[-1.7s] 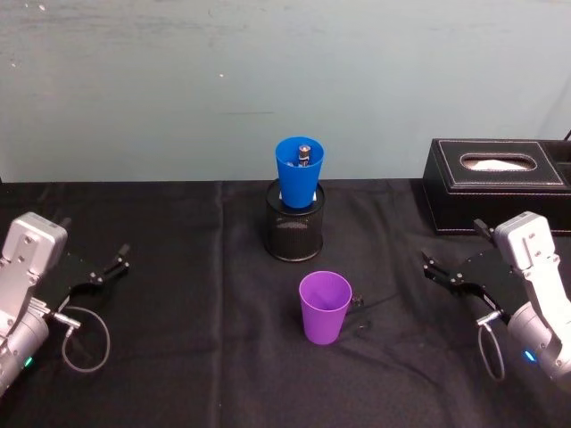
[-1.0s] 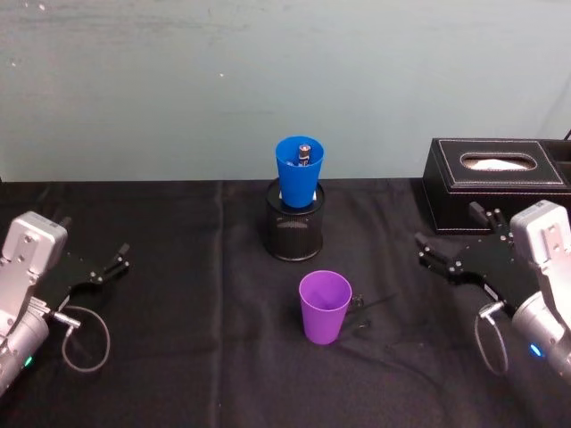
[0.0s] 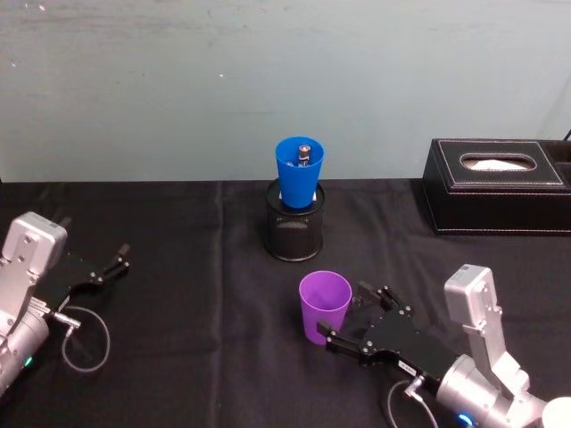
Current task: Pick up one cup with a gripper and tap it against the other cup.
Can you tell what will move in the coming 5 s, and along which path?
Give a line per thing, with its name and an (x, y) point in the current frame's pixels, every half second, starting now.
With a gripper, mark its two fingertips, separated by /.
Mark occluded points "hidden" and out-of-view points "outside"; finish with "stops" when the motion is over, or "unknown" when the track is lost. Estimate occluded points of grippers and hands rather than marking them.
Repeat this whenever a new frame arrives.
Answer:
purple plastic cup: (325, 307) (325, 307) (321, 305) (320, 306) (319, 302) (318, 268) (316, 238) (315, 233) stops
robot's right gripper: (320, 325)/(359, 289) (300, 311)/(339, 276) (289, 306)/(328, 271) (291, 303)/(327, 272) (293, 299)/(323, 272) (291, 263)/(322, 237) (286, 222)/(319, 196) stops

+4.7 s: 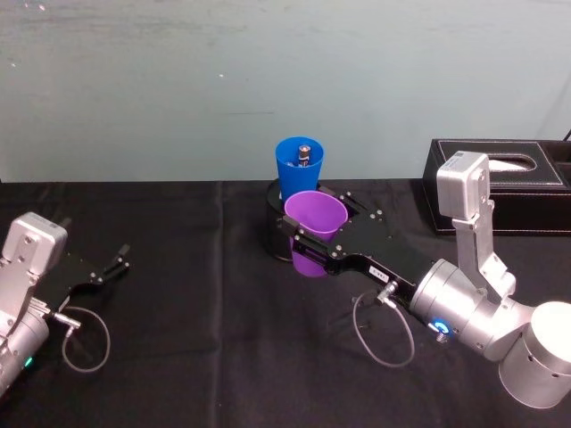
purple plastic cup: (315, 233) (315, 233) (315, 233) (315, 233) (315, 233) (315, 233) (315, 233) (315, 233) (314, 232) (312, 230) (310, 219)
robot's right gripper: (285, 223)/(318, 196) (285, 223)/(318, 196) (285, 223)/(318, 196) (285, 223)/(318, 196) (285, 223)/(318, 196) (285, 223)/(318, 196) (285, 223)/(318, 196) (285, 223)/(318, 196) (285, 223)/(318, 196) (284, 220)/(316, 194) (284, 211)/(316, 189)

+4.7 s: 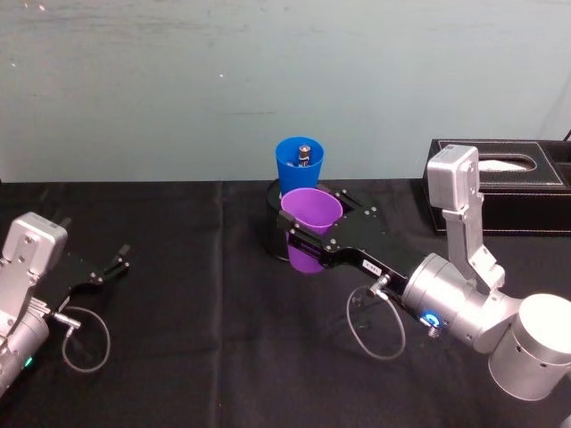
purple plastic cup: (310, 229) (310, 213) (309, 196) (309, 179) (309, 170) stops
robot's right gripper: (282, 218)/(314, 193) (285, 207)/(317, 187) (281, 184)/(314, 165) (282, 166)/(315, 147) (284, 153)/(317, 135) stops

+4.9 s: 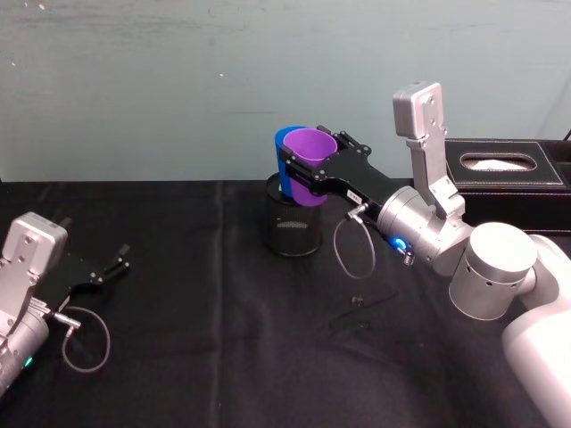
purple plastic cup: (310, 166) (310, 166) (310, 166) (310, 166) (310, 166) (310, 166) (310, 166) (310, 166) (310, 166) (310, 166) (309, 181)

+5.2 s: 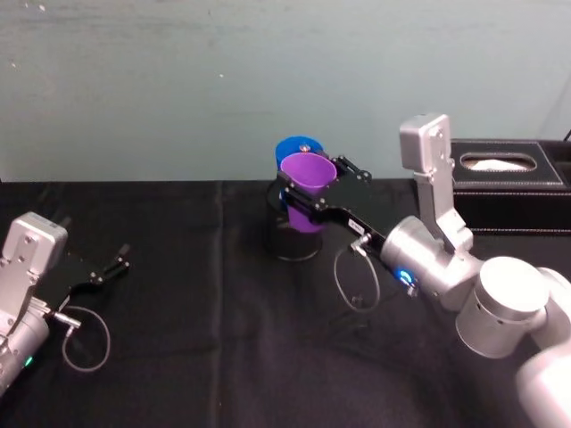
purple plastic cup: (308, 191) (317, 256) (331, 289) (329, 298) (325, 305) (321, 308) stops
robot's right gripper: (281, 177)/(314, 157) (289, 247)/(323, 223) (304, 279)/(338, 255) (302, 294)/(335, 270) (298, 296)/(331, 273) (294, 298)/(327, 275) (290, 303)/(333, 272) (289, 279)/(335, 247) (358, 244)/(410, 221) (416, 252)/(468, 238) (415, 254)/(466, 240)

